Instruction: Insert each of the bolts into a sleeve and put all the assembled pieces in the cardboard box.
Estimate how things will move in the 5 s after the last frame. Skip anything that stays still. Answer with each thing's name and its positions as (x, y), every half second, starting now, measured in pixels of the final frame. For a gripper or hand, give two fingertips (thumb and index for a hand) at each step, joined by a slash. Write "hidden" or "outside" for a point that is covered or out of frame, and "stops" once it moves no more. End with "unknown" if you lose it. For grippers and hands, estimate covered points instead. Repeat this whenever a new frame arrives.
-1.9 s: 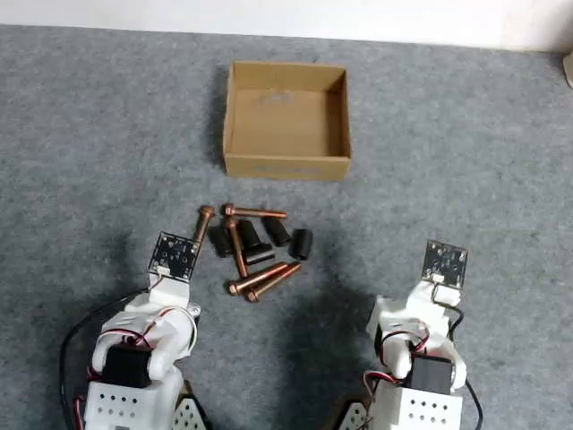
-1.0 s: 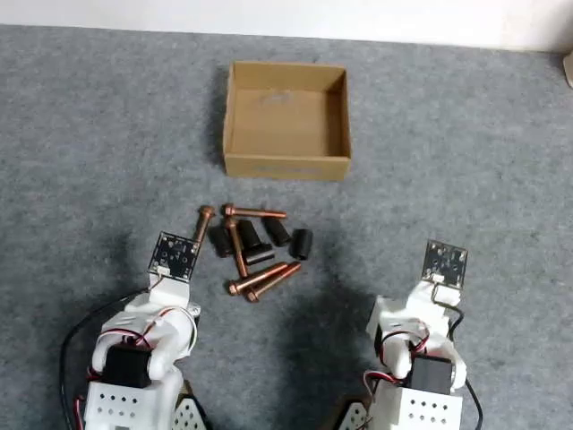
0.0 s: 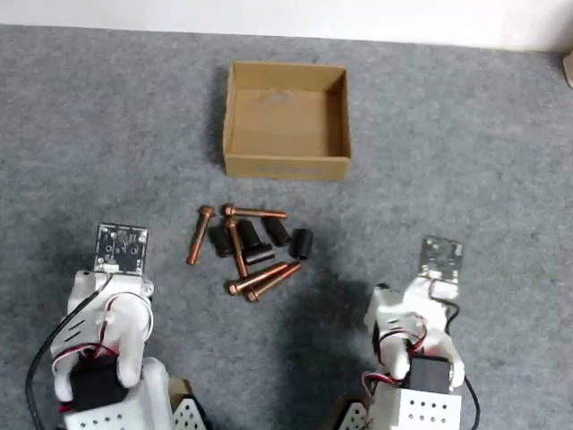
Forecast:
left gripper: (128, 302)/(137, 303) (130, 285)/(140, 285) (133, 269)/(143, 268) (134, 255)/(145, 254) stops
right gripper: (397, 306)/(406, 308) (388, 287)/(397, 289) (379, 267)/(389, 270) (350, 248)/(361, 252) (290, 246)/(306, 250) (284, 244)/(309, 252) (285, 241)/(311, 252) (286, 239)/(313, 251) stops

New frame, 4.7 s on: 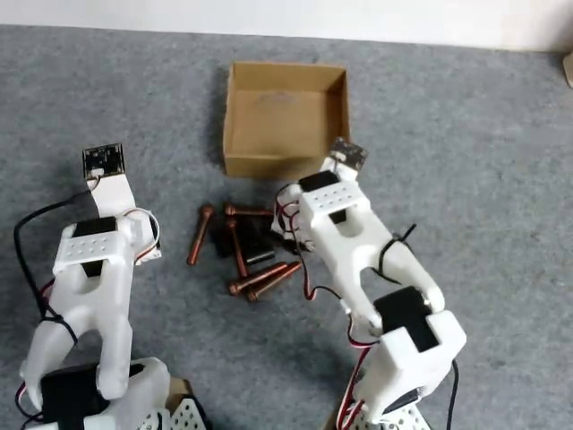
black sleeve: (302, 244) (302, 243) (302, 243) (302, 243) (302, 243) (300, 241) (305, 238) (312, 234) (319, 230) (323, 230) (326, 230)
left gripper: (134, 254)/(145, 252) (134, 254)/(145, 252) (134, 254)/(145, 252) (134, 254)/(145, 252) (134, 254)/(145, 252) (134, 254)/(145, 252) (134, 254)/(145, 252) (134, 254)/(145, 252) (134, 254)/(145, 252) (155, 243)/(165, 244) (181, 230)/(190, 234)
right gripper: (287, 237)/(315, 251) (288, 240)/(316, 248) (289, 243)/(318, 246) (291, 241)/(314, 246) (291, 240)/(312, 246) (290, 239)/(310, 244) (296, 235)/(315, 241) (302, 231)/(322, 238) (309, 227)/(329, 234) (313, 226)/(333, 234) (316, 226)/(336, 235)

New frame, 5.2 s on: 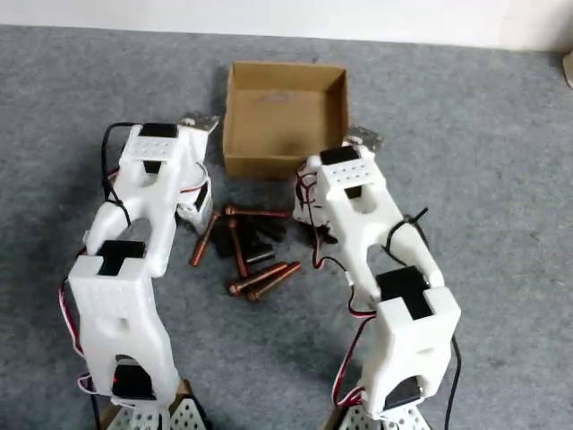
black sleeve: (327, 230) (327, 230) (326, 229) (325, 226) (325, 225) (325, 225) hidden hidden hidden (257, 236) (258, 234)
copper bolt: (204, 237) (207, 239) (209, 240) (209, 239) (209, 237) (199, 221) (187, 190) (207, 182) (227, 175) (238, 175) (233, 195)
left gripper: (192, 225)/(201, 230) (194, 233)/(213, 240) (195, 234)/(219, 243) (196, 232)/(222, 240) (206, 232)/(217, 236) (196, 213)/(207, 218) (180, 181)/(196, 185) (199, 175)/(217, 176) (218, 169)/(238, 168) (226, 171)/(250, 166) (220, 191)/(248, 187)
right gripper: (317, 227)/(337, 235) (317, 227)/(337, 235) (316, 225)/(336, 233) (316, 222)/(335, 230) (315, 221)/(335, 229) (315, 221)/(335, 229) (340, 194)/(362, 199) (306, 213)/(327, 207) (271, 231)/(293, 214) (244, 245)/(265, 220) (246, 244)/(267, 220)

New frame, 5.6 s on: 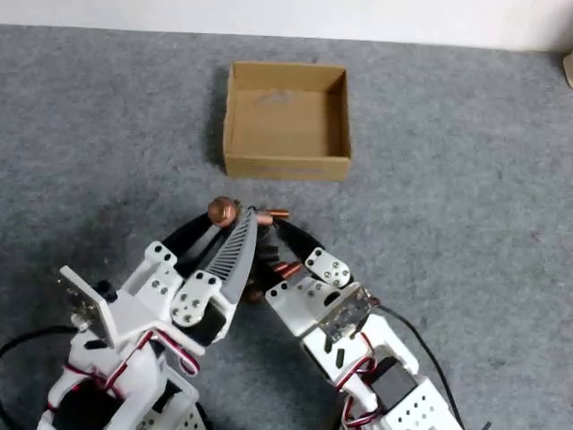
copper bolt: (237, 215) (230, 218) (237, 219) (244, 224) (252, 229) (254, 235) (255, 237) (250, 224) (256, 230) (258, 236) (258, 239)
left gripper: (224, 211)/(252, 208) (218, 212)/(243, 211) (224, 215)/(248, 211) (235, 218)/(256, 216) (242, 221)/(265, 222) (244, 221)/(303, 251) (243, 219)/(291, 228) (243, 195)/(265, 200) (254, 202)/(272, 206) (251, 211)/(304, 237) (242, 208)/(314, 246)

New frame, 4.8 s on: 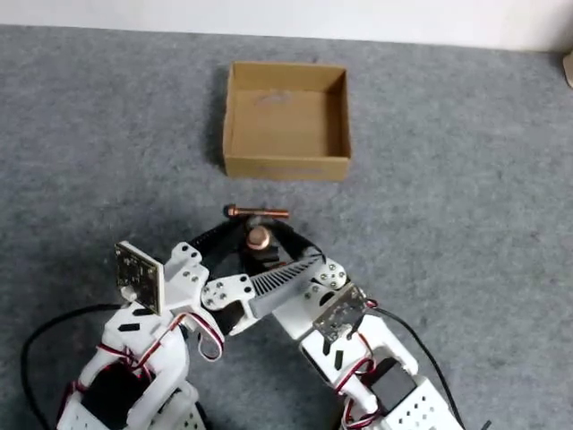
black sleeve: (259, 243) (258, 242) (281, 238) (327, 229) hidden hidden hidden hidden (335, 145) stops
copper bolt: (259, 240) (258, 238) (281, 235) (328, 223) (309, 114) (314, 137) (316, 147) (326, 145) stops
left gripper: (250, 216)/(322, 256) (230, 195)/(303, 230) (205, 188)/(222, 191) (156, 174)/(162, 171) (167, 187)/(177, 186) (164, 189)/(174, 190) stops
right gripper: (245, 248)/(269, 223) (245, 248)/(268, 222) (268, 239)/(290, 218) (314, 216)/(338, 210) (298, 116)/(322, 110) (303, 136)/(325, 132) (305, 145)/(326, 142) (318, 146)/(339, 143) (326, 145)/(351, 143) (326, 142)/(360, 139) (343, 91)/(394, 83)
human hand: outside outside outside outside outside outside outside outside (379, 424)/(413, 414) (385, 417)/(424, 421) outside

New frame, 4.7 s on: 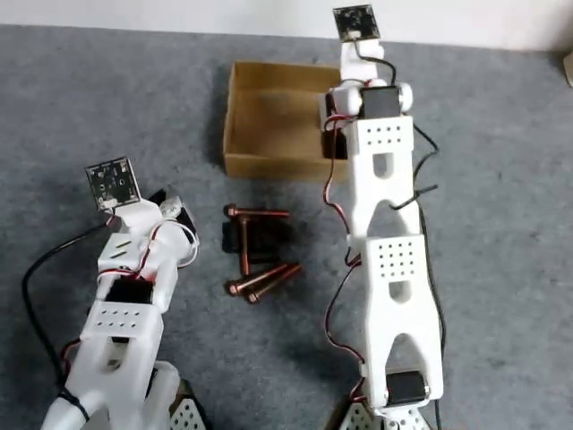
copper bolt: (273, 282) (273, 282) (273, 282) (273, 282) (273, 282) (273, 282) (273, 282) (274, 283) (277, 286) (279, 291) (279, 293)
left gripper: (163, 189)/(173, 191) (165, 193)/(175, 194) (166, 194)/(176, 196) (166, 200)/(176, 201) (160, 202)/(170, 202) (147, 201)/(157, 199) stops
right gripper: (329, 134)/(367, 131) (353, 63)/(412, 52) (380, 191)/(469, 180) (310, 271)/(350, 239) (271, 279)/(302, 244) (260, 264)/(287, 231) (260, 261)/(286, 229) (265, 258)/(289, 228) (267, 259)/(289, 230) (270, 257)/(287, 234) (271, 256)/(286, 237)

